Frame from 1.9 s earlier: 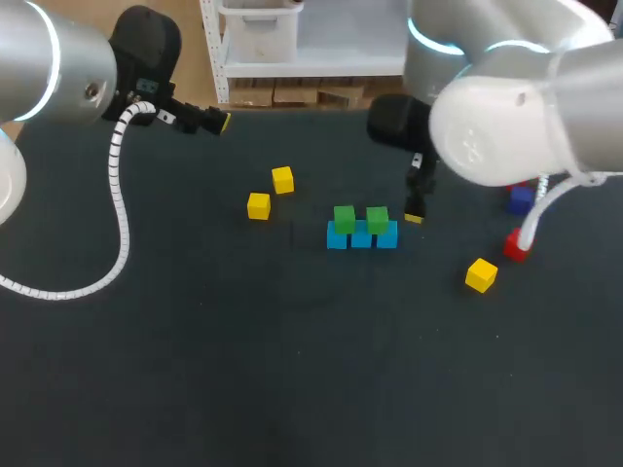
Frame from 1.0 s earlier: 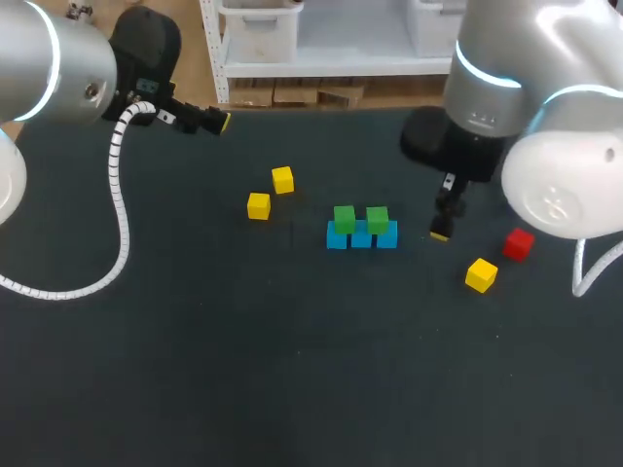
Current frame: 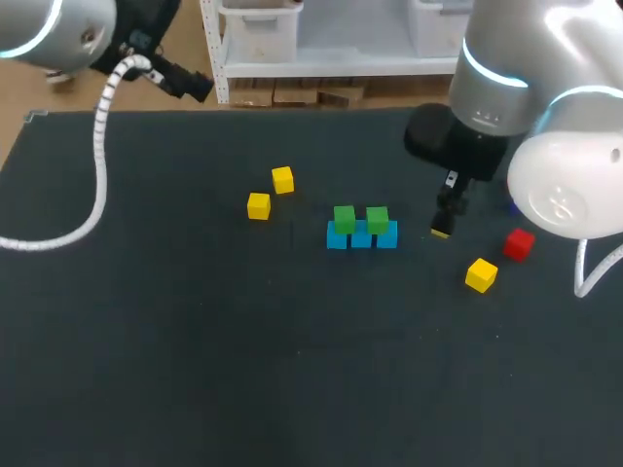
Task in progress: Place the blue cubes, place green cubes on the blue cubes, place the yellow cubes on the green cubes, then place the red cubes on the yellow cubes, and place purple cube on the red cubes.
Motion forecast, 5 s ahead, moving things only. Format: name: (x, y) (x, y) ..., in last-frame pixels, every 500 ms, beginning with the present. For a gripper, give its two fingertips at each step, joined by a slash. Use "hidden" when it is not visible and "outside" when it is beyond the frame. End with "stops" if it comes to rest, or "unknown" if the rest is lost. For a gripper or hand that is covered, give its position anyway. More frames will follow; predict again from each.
robot's left gripper: (151, 48)/(204, 87) (174, 67)/(225, 108) (174, 65)/(224, 105) (174, 64)/(224, 105) (174, 64)/(224, 105) (174, 64)/(224, 105) (174, 64)/(224, 105) (168, 65)/(217, 107) (202, 103)/(234, 150) (235, 133)/(245, 180) (243, 170)/(239, 216)
robot's right gripper: (442, 233)/(461, 187) (443, 233)/(461, 187) (443, 233)/(461, 187) (442, 187)/(473, 144) (496, 134)/(544, 107) (534, 117)/(589, 96) stops

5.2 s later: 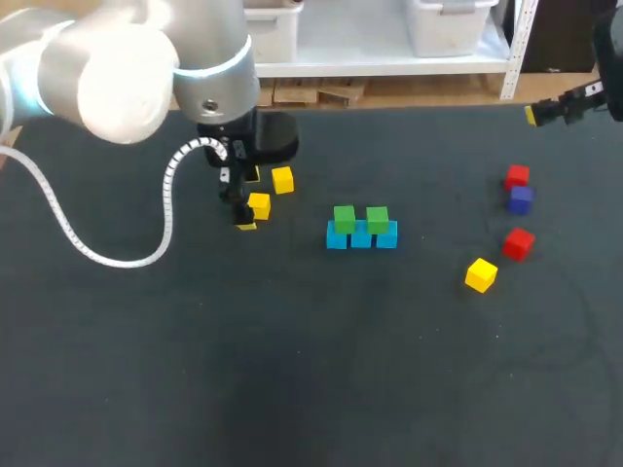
yellow cube: (259, 206) (259, 206) (259, 206) (258, 209) (263, 192) (283, 166) (313, 169) (342, 182) (359, 196) (362, 201) (363, 203)
robot's left gripper: (252, 180)/(248, 225) (263, 188)/(259, 229) (261, 189)/(258, 227) (257, 200)/(257, 214) (252, 191)/(253, 203) (275, 152)/(279, 165) (304, 157)/(307, 172) (340, 175)/(342, 190) (358, 188)/(359, 204) (360, 189)/(361, 205) (362, 193)/(362, 209)

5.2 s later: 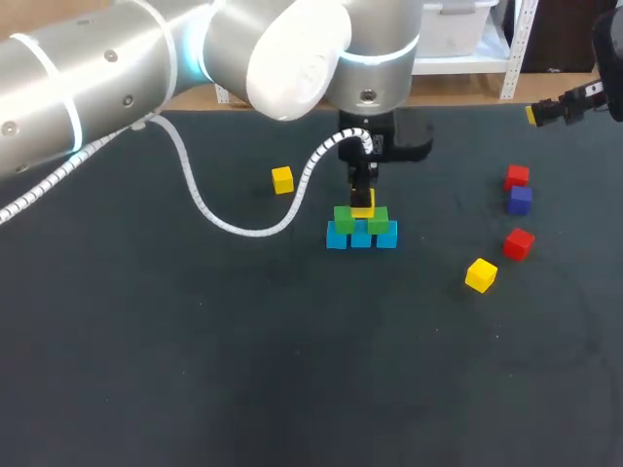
robot's left gripper: (360, 193)/(360, 209) (357, 193)/(358, 208) (357, 194)/(359, 208) (356, 195)/(358, 209) (358, 196)/(360, 210) (357, 196)/(359, 213) (356, 188)/(359, 217) (357, 191)/(359, 212) (357, 191)/(359, 213) (348, 166)/(358, 208) (302, 124)/(320, 166)

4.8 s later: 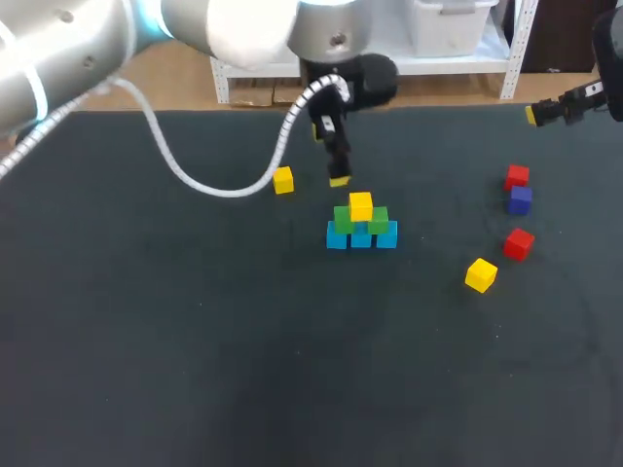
yellow cube: (282, 180) (282, 180) (282, 180) (282, 180) (282, 180) (282, 180) (282, 180) (283, 185) (282, 188) (288, 186) (299, 186)
robot's left gripper: (321, 137)/(336, 179) (276, 122)/(295, 163) (285, 133)/(296, 176) (281, 145)/(292, 185) (276, 155)/(288, 192) (272, 163)/(283, 198) (274, 164)/(285, 198) (282, 170)/(289, 196) (283, 176)/(286, 187) (282, 165)/(285, 176) (297, 151)/(300, 162)

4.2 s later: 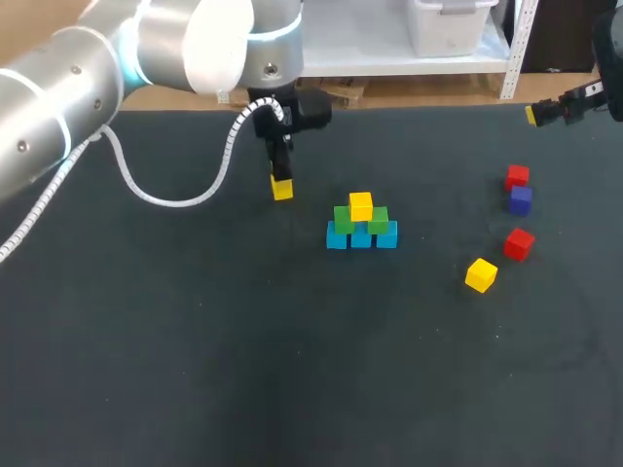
yellow cube: (281, 187) (292, 186) (303, 185) (314, 185) (329, 200) (334, 206) (339, 205) stops
robot's left gripper: (281, 175)/(284, 186) (290, 152)/(293, 163) (304, 155)/(307, 166) (315, 168)/(316, 182) (331, 186)/(330, 201) (336, 192)/(336, 207) (342, 191)/(341, 205) stops

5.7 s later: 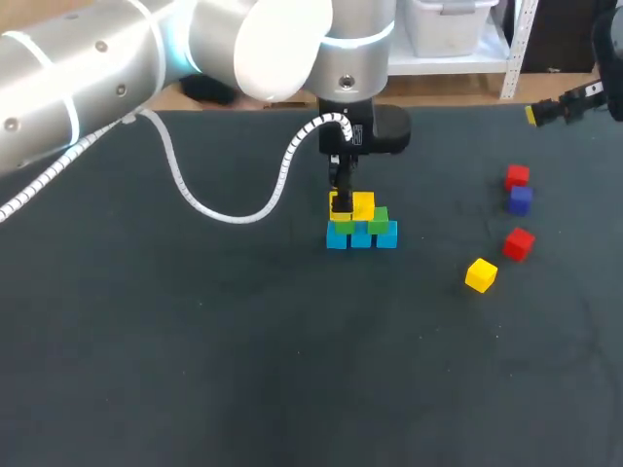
robot's left gripper: (341, 187)/(342, 216) (324, 161)/(333, 202) (270, 109)/(289, 151) (207, 72)/(239, 115) (140, 61)/(190, 93) (100, 68)/(162, 90) stops
robot's right gripper: (533, 116)/(586, 95) (533, 116)/(586, 95) (533, 116)/(586, 95) (533, 116)/(586, 95) (533, 116)/(586, 95) (533, 116)/(586, 95) (533, 116)/(586, 95) (533, 116)/(586, 95) (499, 164)/(546, 133) (479, 246)/(512, 202) (487, 280)/(516, 234)

